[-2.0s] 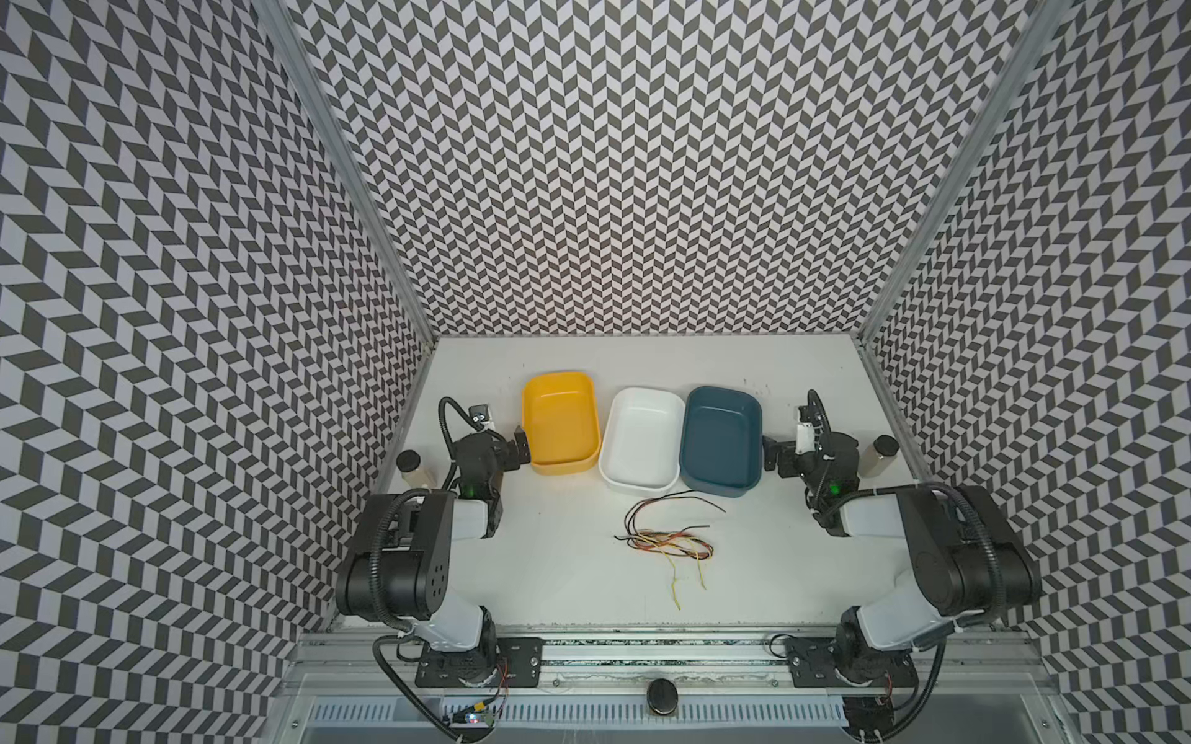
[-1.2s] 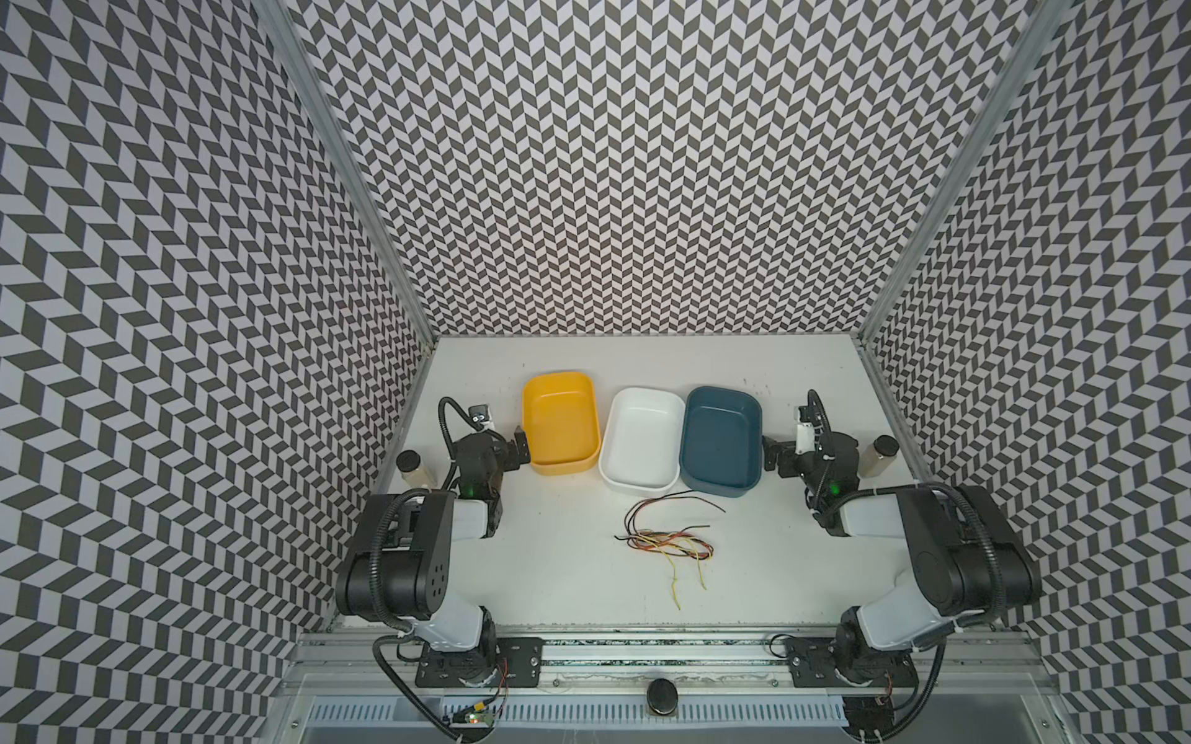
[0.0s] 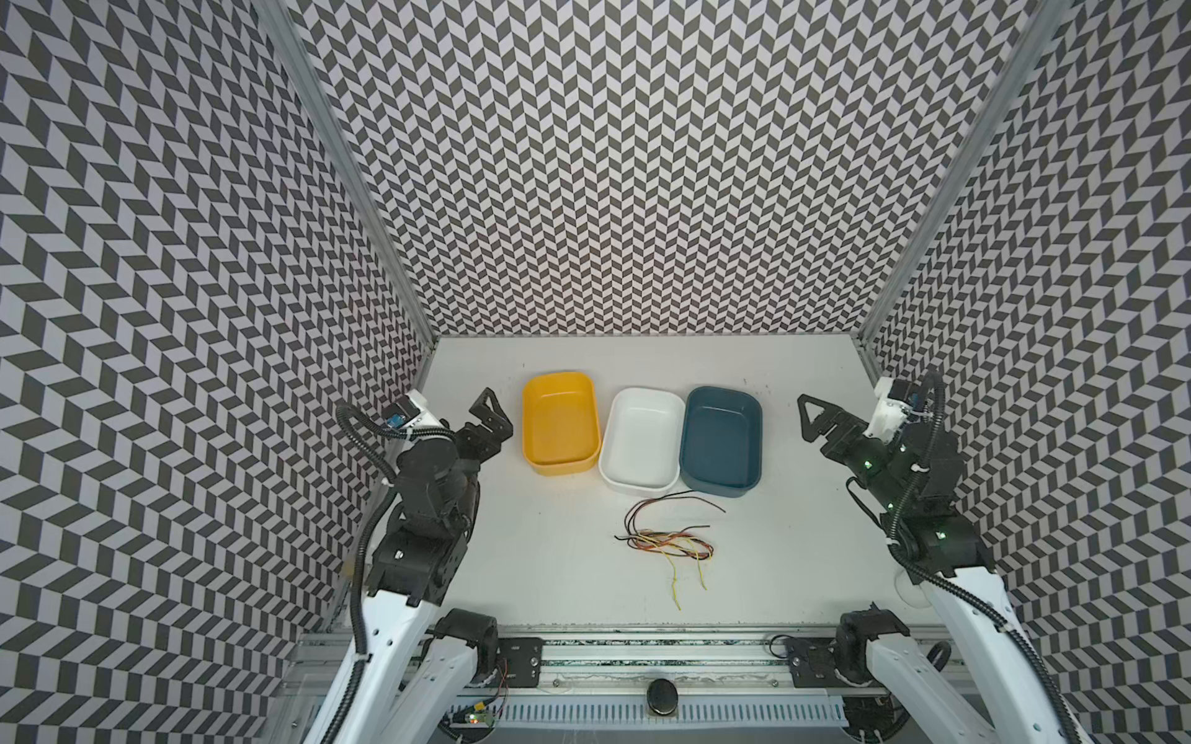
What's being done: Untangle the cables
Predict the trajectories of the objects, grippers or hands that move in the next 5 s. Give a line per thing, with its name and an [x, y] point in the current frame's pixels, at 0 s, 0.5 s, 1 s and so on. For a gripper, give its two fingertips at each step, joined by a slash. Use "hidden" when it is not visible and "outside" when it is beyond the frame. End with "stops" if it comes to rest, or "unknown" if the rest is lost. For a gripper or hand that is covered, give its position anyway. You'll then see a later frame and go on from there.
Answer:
left gripper: [489, 387]/[473, 409] [517, 411]/[500, 429] [544, 436]/[527, 449] [567, 456]/[550, 466] [571, 459]/[555, 469] [573, 461]/[556, 469] [571, 459]/[555, 469] stops
right gripper: [800, 396]/[806, 437] [762, 441]/[771, 480] [723, 485]/[737, 522] [691, 521]/[707, 556] [683, 525]/[700, 558] [664, 543]/[685, 575] [651, 549]/[674, 577] [638, 549]/[664, 575] [633, 546]/[660, 573] stops

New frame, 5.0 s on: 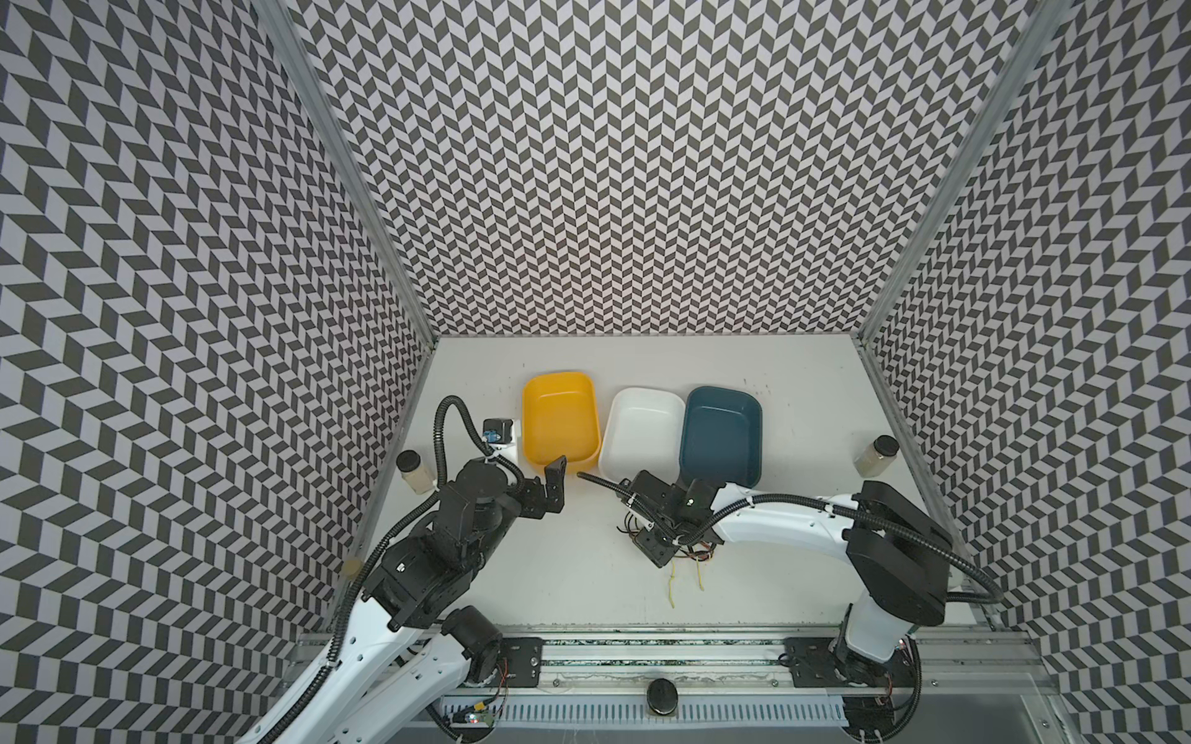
red, yellow and black cable bundle: [670, 539] [670, 539] [670, 539] [670, 537] [670, 534] [671, 529] [676, 515] [686, 497] [694, 489] stops
left gripper: [564, 456]/[547, 467] [566, 458]/[549, 467] [566, 458]/[549, 467] [566, 458]/[549, 467] [567, 458]/[549, 467] [569, 459]/[550, 468] [580, 471]/[557, 472] [616, 506]/[578, 474] [663, 517]/[636, 484] [683, 523]/[657, 487] [699, 529]/[676, 497]
right gripper: [635, 541]/[661, 565] [638, 543]/[663, 564] [644, 547]/[663, 564] [647, 547]/[664, 561] [650, 547]/[665, 558] [658, 545]/[670, 554] [676, 528]/[683, 533] [680, 481]/[682, 486] [687, 476]/[687, 482] stops

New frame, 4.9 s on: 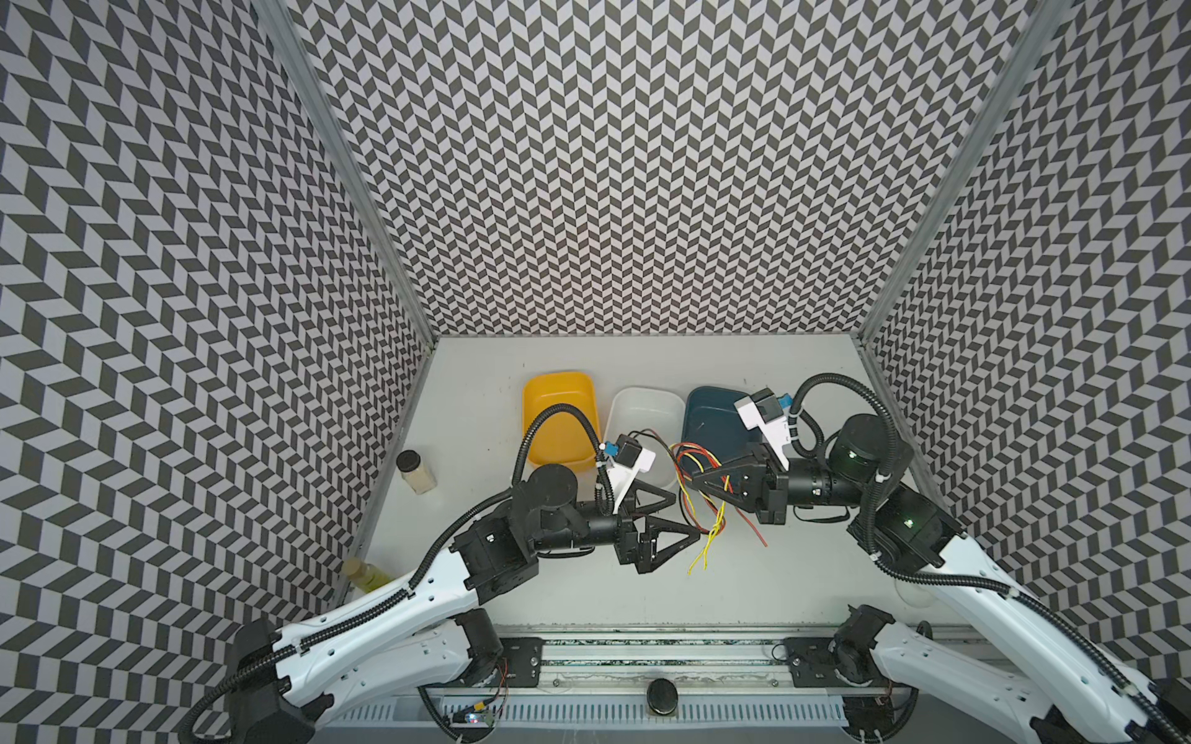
red, yellow and black cable bundle: [702, 489] [702, 495] [702, 497] [702, 497] [699, 503] [680, 537] [645, 567] [633, 555] [637, 537] [641, 532] [658, 527]
left gripper: [700, 534]/[676, 498] [694, 511]/[676, 489] [702, 502]/[692, 493] [698, 503]/[692, 497] [689, 506]/[684, 499] [682, 507]/[678, 501] [663, 498]/[660, 492] [655, 474]/[654, 468] [660, 460]/[658, 454] [665, 458]/[663, 452] [674, 464]/[672, 458]
right gripper: [690, 478]/[690, 484] [692, 485]/[692, 491] [692, 487]/[692, 493] [697, 487]/[697, 493] [703, 486]/[702, 495] [718, 482]/[712, 507] [722, 487]/[705, 511] [698, 510]/[685, 537] [682, 527]/[668, 561] [675, 517]/[658, 545] [677, 503]/[666, 522]

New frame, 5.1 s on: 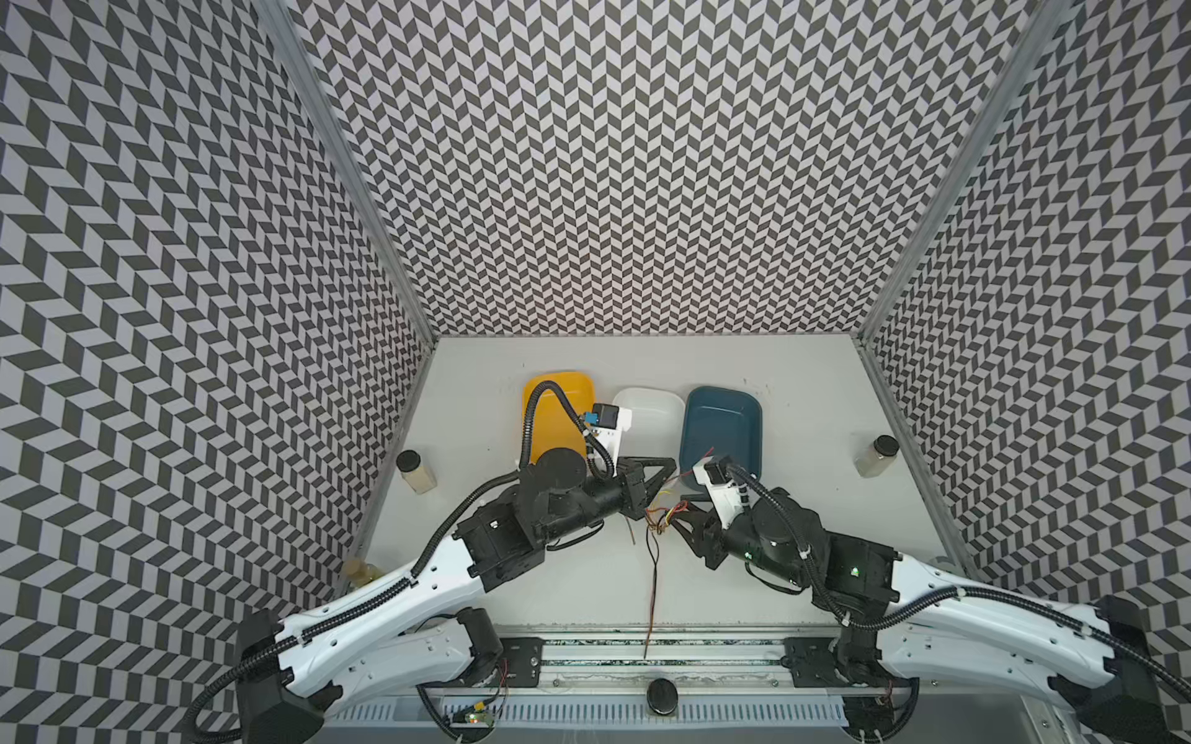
red, yellow and black cable bundle: [663, 526] [664, 525] [685, 508] [681, 517] [679, 521] [672, 528] [665, 530] [659, 520] [658, 517] [659, 510] [666, 506]
left gripper: [676, 465]/[674, 459] [679, 472]/[670, 465] [672, 538]/[640, 510] [702, 541]/[670, 513] [691, 524]/[668, 506] [675, 514]/[665, 504] [661, 507]/[657, 501] [655, 502]/[651, 496] [655, 503]/[651, 498] [639, 506]/[635, 500] [641, 509]/[637, 503]
right gripper: [677, 500]/[668, 517] [683, 504]/[681, 511] [707, 487]/[705, 493] [707, 491]/[705, 497] [701, 494]/[699, 499] [698, 496]/[695, 501] [694, 498]/[689, 506] [687, 507]/[674, 525] [678, 508]/[664, 523] [692, 496]/[686, 503] [706, 490]/[703, 496]

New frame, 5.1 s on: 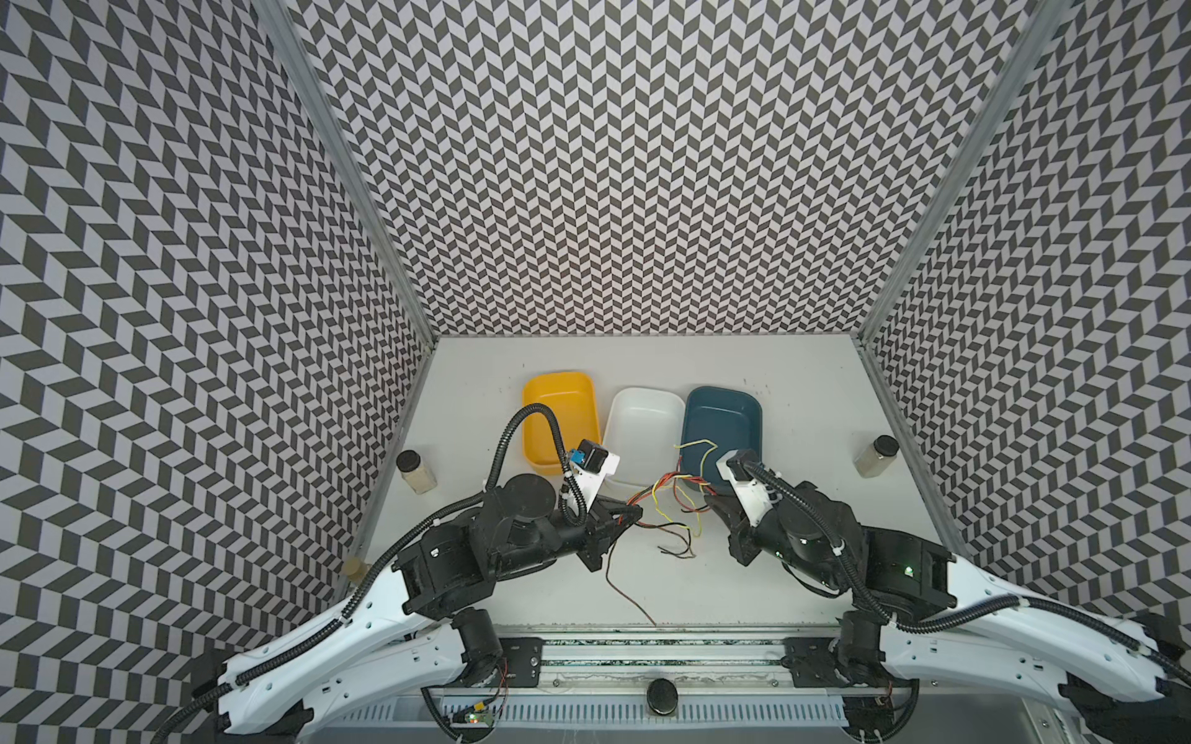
red, yellow and black cable bundle: [668, 506] [670, 498] [674, 508] [674, 500] [665, 491] [667, 491] [663, 492] [664, 489] [668, 488] [674, 482] [679, 478]
left gripper: [642, 510]/[638, 504] [638, 498]/[635, 493] [685, 534]/[659, 497] [672, 514]/[665, 503] [648, 502]/[644, 497] [641, 506]/[637, 501] [646, 508]/[642, 503] [653, 509]/[650, 504] [661, 516]/[657, 510] [668, 527]/[665, 522] [669, 535]/[665, 529]
right gripper: [709, 489]/[705, 495] [726, 482]/[722, 487] [713, 485]/[709, 491] [713, 489]/[709, 494] [725, 480]/[721, 486] [748, 469]/[740, 483] [754, 479]/[729, 501] [739, 479]/[715, 496] [722, 465]/[712, 477] [727, 443]/[721, 450] [725, 437]/[719, 444]

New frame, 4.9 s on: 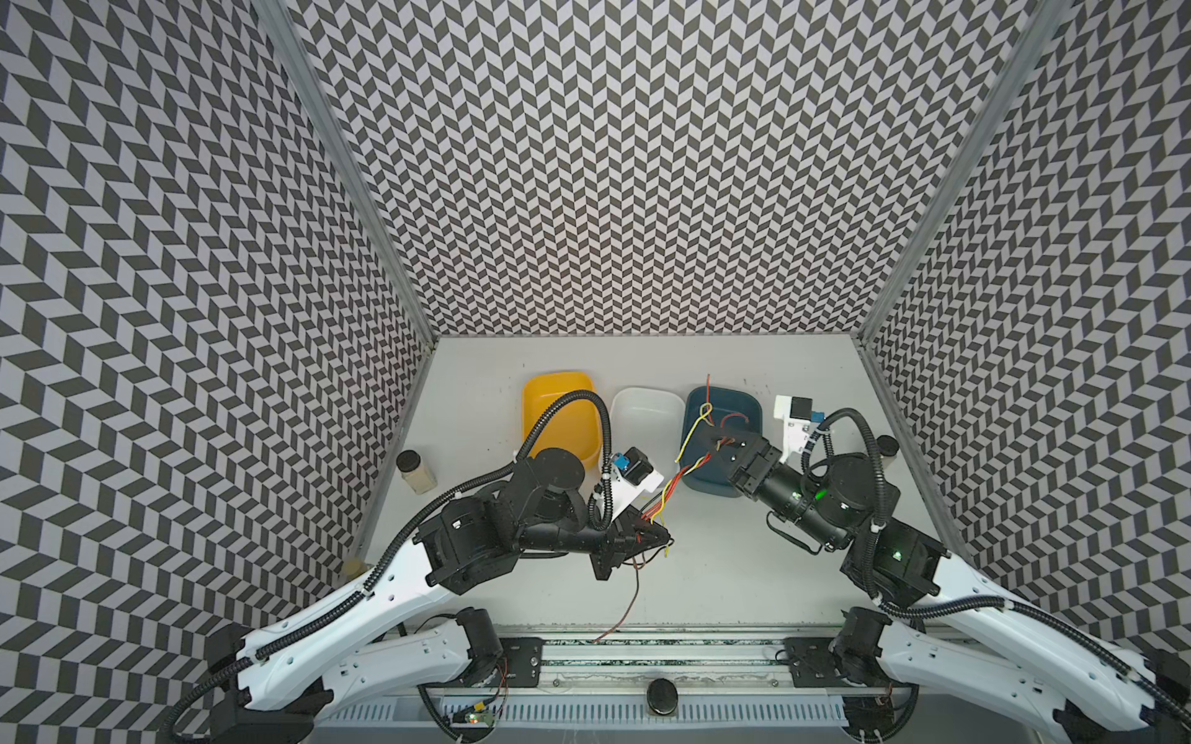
red, yellow and black cable bundle: [677, 478] [687, 476] [698, 474] [706, 477] [683, 487] [674, 491] [674, 492] [686, 485] [692, 485] [677, 494] [677, 504]
left gripper: [670, 538]/[666, 532] [664, 525]/[660, 519] [660, 515]/[656, 509] [663, 522]/[659, 517] [649, 521]/[645, 516] stops
right gripper: [724, 435]/[718, 443] [729, 443]/[723, 451] [733, 451]/[728, 459] [747, 451]/[742, 462] [788, 424]/[770, 449] [723, 449]/[715, 475] [711, 462]/[708, 476] [756, 448]/[755, 458] [804, 438]/[802, 451] [790, 448]/[787, 462] [733, 471]/[720, 489]

